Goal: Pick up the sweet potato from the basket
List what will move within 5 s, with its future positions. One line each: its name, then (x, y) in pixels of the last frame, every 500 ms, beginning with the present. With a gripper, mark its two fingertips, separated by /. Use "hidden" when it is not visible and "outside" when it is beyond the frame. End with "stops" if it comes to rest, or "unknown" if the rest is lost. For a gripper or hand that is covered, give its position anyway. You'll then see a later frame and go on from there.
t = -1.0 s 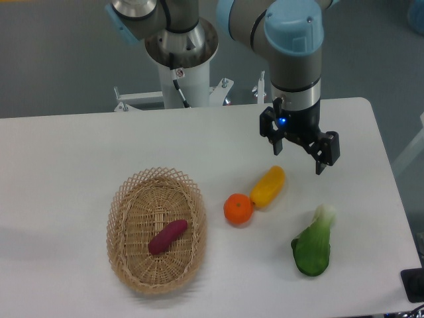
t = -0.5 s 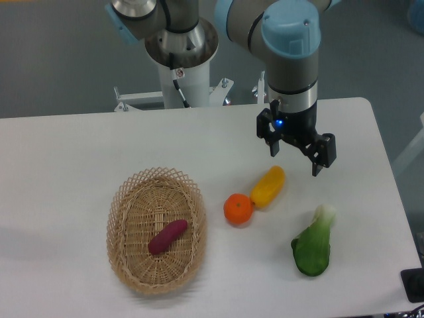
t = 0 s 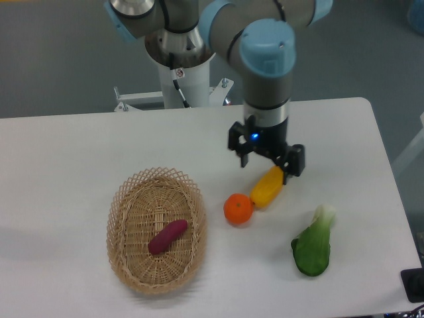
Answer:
purple sweet potato: (168, 237) (168, 237) (168, 237) (168, 237) (168, 237) (167, 238) (182, 241) (207, 231) (238, 213) (270, 196) (284, 188)
gripper: (288, 179)/(250, 163) (232, 209)/(193, 199) (199, 233)/(167, 216) (188, 233)/(159, 214) (183, 239)/(158, 223) (176, 236)/(167, 231) (191, 236)/(183, 232) (216, 226)/(207, 221) (248, 207)/(238, 203) (282, 192)/(272, 187) (304, 179)/(295, 174)

